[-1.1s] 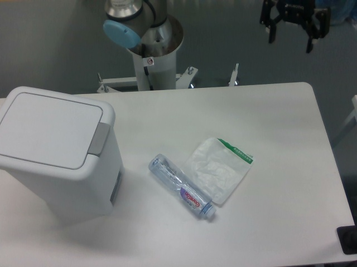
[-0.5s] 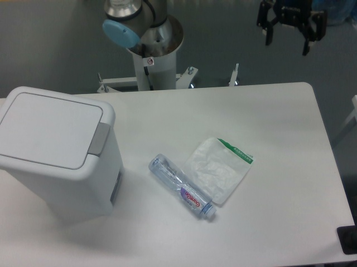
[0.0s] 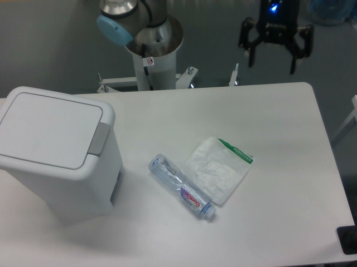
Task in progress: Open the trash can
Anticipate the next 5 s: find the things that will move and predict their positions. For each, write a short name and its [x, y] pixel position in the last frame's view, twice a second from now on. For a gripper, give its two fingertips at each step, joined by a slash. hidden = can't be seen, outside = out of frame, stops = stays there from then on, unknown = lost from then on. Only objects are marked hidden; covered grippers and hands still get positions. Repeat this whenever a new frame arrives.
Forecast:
white trash can lid: [49, 130] [49, 130] [49, 130] [49, 130] [49, 130] [49, 130] [49, 130] [49, 130] [38, 122] [13, 102] [9, 101]
gripper: [288, 74]/[248, 70] [235, 106]/[192, 101] [176, 144]/[135, 131] [144, 160]/[105, 143] [131, 161]/[93, 143] [134, 162]/[96, 144] [138, 163]/[100, 145] [137, 163]/[100, 146] [140, 164]/[103, 146] [144, 165]/[107, 148] [141, 156]/[102, 138]

